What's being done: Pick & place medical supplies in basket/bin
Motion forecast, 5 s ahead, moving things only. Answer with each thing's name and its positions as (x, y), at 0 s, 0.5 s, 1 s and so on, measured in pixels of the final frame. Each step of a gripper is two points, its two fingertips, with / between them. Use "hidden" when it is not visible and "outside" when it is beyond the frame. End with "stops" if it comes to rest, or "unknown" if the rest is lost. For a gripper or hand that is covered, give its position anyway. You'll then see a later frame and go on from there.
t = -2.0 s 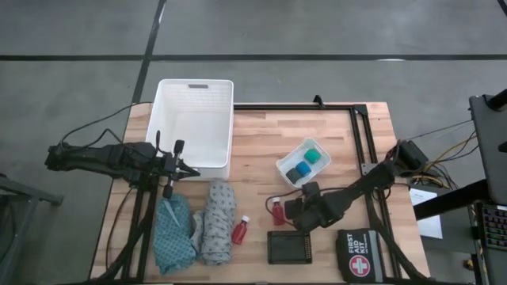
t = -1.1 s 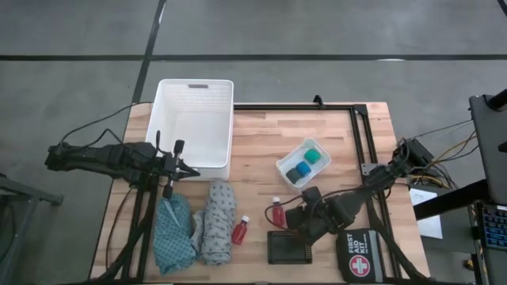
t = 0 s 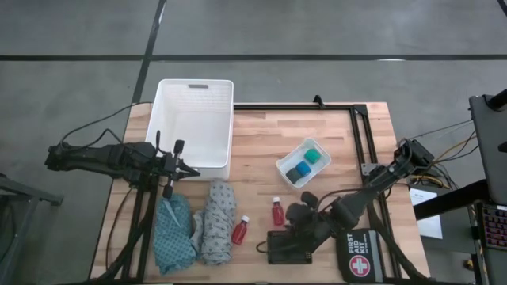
robot's right gripper: (285, 226)/(287, 219) (283, 246)/(283, 237) (282, 250)/(281, 242) (278, 252)/(277, 244) (275, 249)/(274, 241) (275, 249)/(274, 240) (274, 250)/(273, 239) (274, 251)/(273, 239) (272, 232)/(276, 221) (267, 202)/(274, 195) (272, 198)/(280, 193)

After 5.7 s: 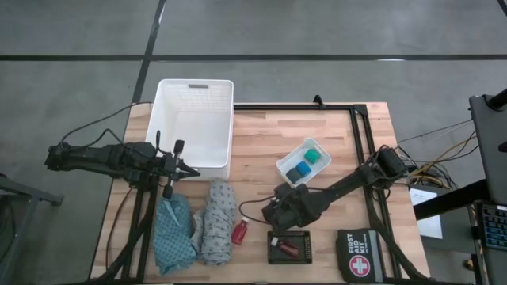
robot's right gripper: (271, 200)/(280, 194) (271, 201)/(280, 195) (270, 201)/(279, 196) (271, 202)/(280, 197) (271, 202)/(280, 197) (273, 201)/(279, 198) (274, 201)/(279, 198) (271, 202)/(275, 198) (264, 204)/(268, 199) (268, 226)/(270, 218) (279, 244)/(278, 236)

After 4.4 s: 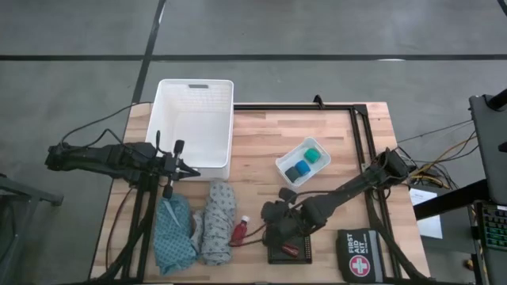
robot's right gripper: (266, 220)/(268, 213) (277, 242)/(277, 234) (280, 253)/(279, 245) (277, 254)/(276, 246) (278, 254)/(276, 246) (276, 255)/(275, 246) (275, 254)/(274, 243) (275, 254)/(274, 243) (274, 253)/(273, 242) (270, 244)/(267, 232) (263, 236)/(258, 225)

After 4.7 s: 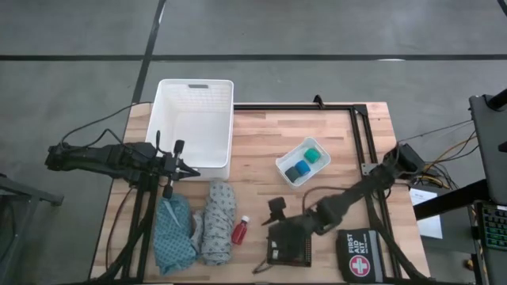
robot's right gripper: (267, 238)/(263, 227) (259, 232)/(253, 222) (263, 232)/(255, 224) (256, 221)/(250, 212) (253, 221)/(248, 211) (249, 223)/(241, 209) (247, 227)/(239, 216) stops

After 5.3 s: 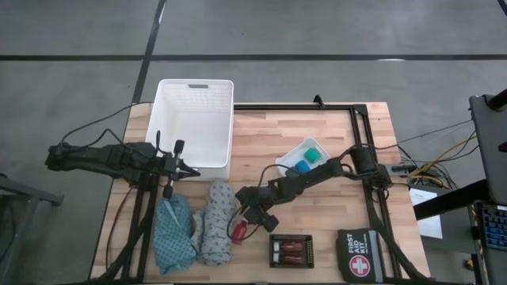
red bottle with white cap: (240, 230) (239, 230) (239, 229) (240, 226) (245, 220) (249, 213) (261, 220) (278, 236) (286, 246) stops
robot's right gripper: (247, 223)/(240, 215) (247, 221)/(243, 217) (247, 222)/(243, 217) (247, 217)/(243, 212) (255, 212)/(252, 206) (260, 211)/(259, 204) (273, 220)/(274, 213) (291, 241)/(292, 233) (299, 250)/(301, 243) stops

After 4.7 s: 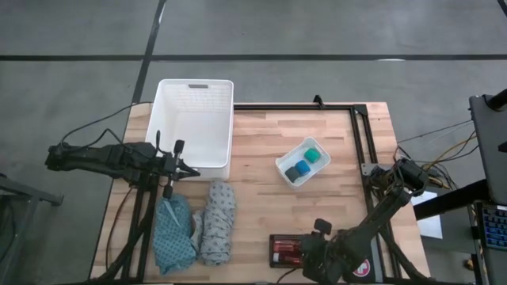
robot's right gripper: (301, 250)/(303, 243) (301, 250)/(302, 243) (300, 250)/(303, 241) (299, 252)/(302, 243) (299, 251)/(302, 242) (297, 250)/(302, 238) (297, 253)/(302, 239) (300, 258)/(304, 243) (298, 250)/(301, 236) (288, 245)/(291, 230) (273, 248)/(272, 234)

